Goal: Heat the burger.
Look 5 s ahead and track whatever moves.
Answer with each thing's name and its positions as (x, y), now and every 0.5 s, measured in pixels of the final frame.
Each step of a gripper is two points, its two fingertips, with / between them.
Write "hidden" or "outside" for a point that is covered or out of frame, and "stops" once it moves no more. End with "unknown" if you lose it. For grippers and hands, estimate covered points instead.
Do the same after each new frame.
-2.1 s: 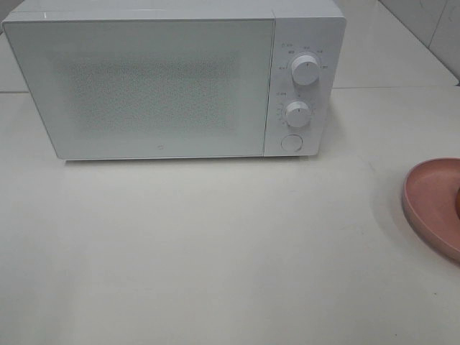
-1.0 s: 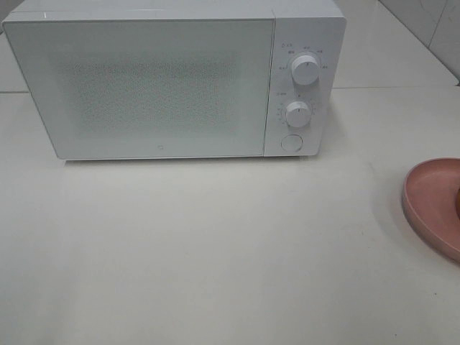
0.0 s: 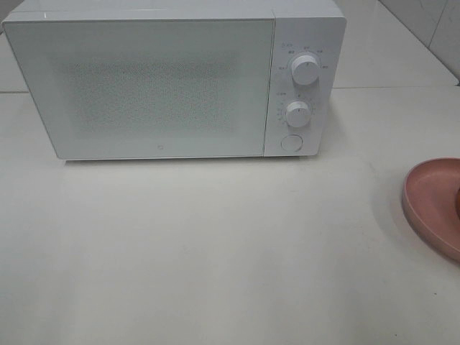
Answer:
black robot gripper: outside outside outside (419, 80)/(428, 82) (371, 109)/(379, 112) (331, 128)/(338, 133) (304, 139)/(312, 144) (299, 151)/(306, 151) (308, 157)/(310, 152) (313, 153)/(314, 148) (311, 161)/(311, 156)

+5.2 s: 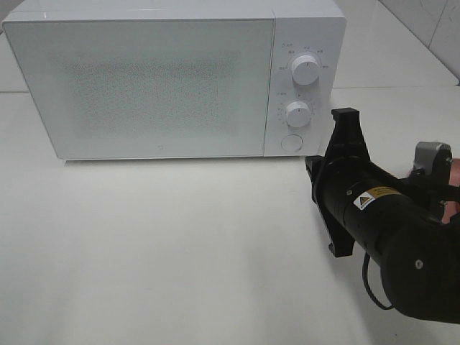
black robot gripper: (310, 165)/(310, 160) (316, 171)/(316, 166) (305, 166)/(305, 161) (300, 159)/(300, 154) (294, 152)/(294, 147) (294, 149)/(294, 145) (292, 148)/(292, 144) (290, 147)/(290, 143) stops

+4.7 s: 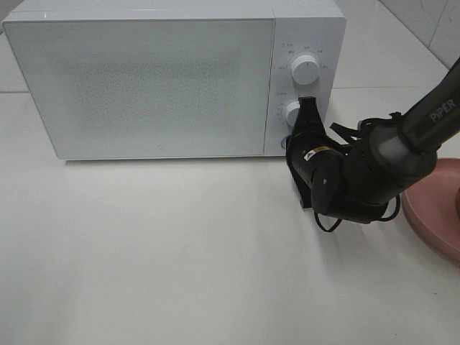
white microwave door: (148, 89) (147, 93) (134, 116) (92, 153) (76, 161) (60, 169) (47, 176) stops
black robot gripper: (290, 144)/(290, 141) (289, 145)/(289, 141) (288, 145)/(288, 141) (288, 145)/(288, 141) (288, 144)/(288, 140) (288, 143)/(288, 139) (287, 147)/(288, 143) (280, 168)/(289, 167) (283, 189)/(298, 190) (321, 208)/(343, 206) (374, 219)/(403, 214)

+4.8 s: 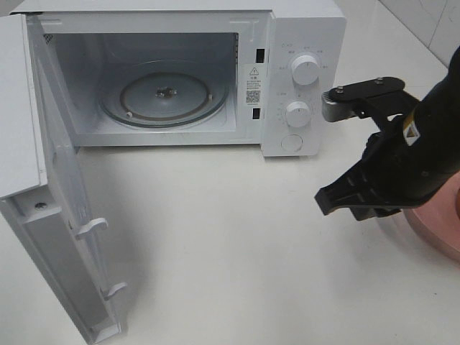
pink plate: (459, 213) (459, 213) (459, 213) (459, 213) (459, 213) (459, 213) (459, 213) (459, 213) (459, 212) (459, 207) (459, 202)
black robot gripper: (360, 217)/(385, 213) (395, 223)/(428, 216) (433, 219)/(455, 210) (421, 223)/(459, 211) (404, 228)/(451, 215) (387, 237)/(437, 221) (381, 236)/(431, 221) (391, 231)/(425, 220) (412, 227)/(423, 220) (423, 226)/(433, 219) (434, 225)/(444, 218)

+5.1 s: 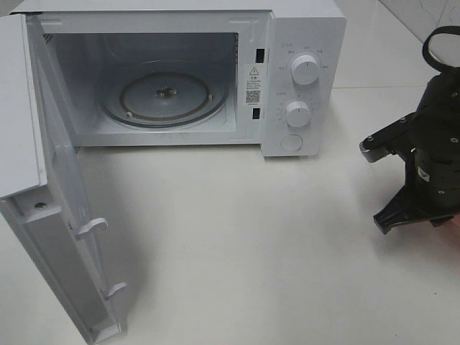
pink plate: (459, 201) (459, 201) (459, 201) (459, 200) (459, 200) (458, 195) (448, 190) (438, 185) (401, 195) (368, 205) (331, 218)
burger: hidden hidden hidden hidden hidden hidden hidden (453, 155) (412, 159) (372, 162) (328, 169)
black robot gripper: (436, 225)/(446, 218) (443, 229)/(452, 222) (450, 234)/(458, 226) (457, 241)/(459, 232) (459, 251)/(459, 241) (459, 255)/(459, 244) (454, 257)/(455, 245) (448, 258)/(451, 246) (415, 271)/(417, 258) (389, 281)/(389, 267) (355, 298)/(353, 286)

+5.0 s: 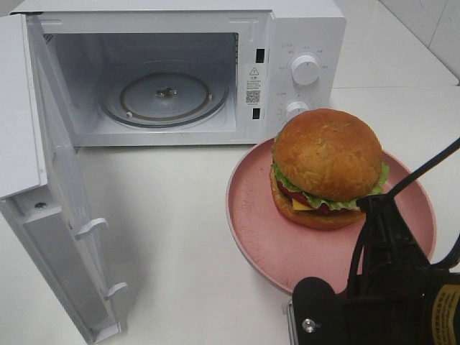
pink plate: (331, 218) (308, 226) (295, 231) (274, 236) (277, 230) (293, 224) (279, 217) (262, 216) (246, 213) (217, 191) (200, 171)
burger: (328, 169) (302, 173) (282, 178) (260, 183) (261, 183) (274, 182) (263, 173) (246, 171) (230, 169) (204, 149) (190, 132)
black robot gripper: (355, 298)/(353, 286) (338, 310)/(332, 300) (331, 316)/(326, 305) (319, 323)/(313, 311) (326, 312)/(321, 300) (346, 295)/(341, 282) (339, 275)/(335, 262) (329, 267)/(327, 253) (310, 257)/(308, 242) (272, 227)/(270, 213) (249, 204)/(248, 191)

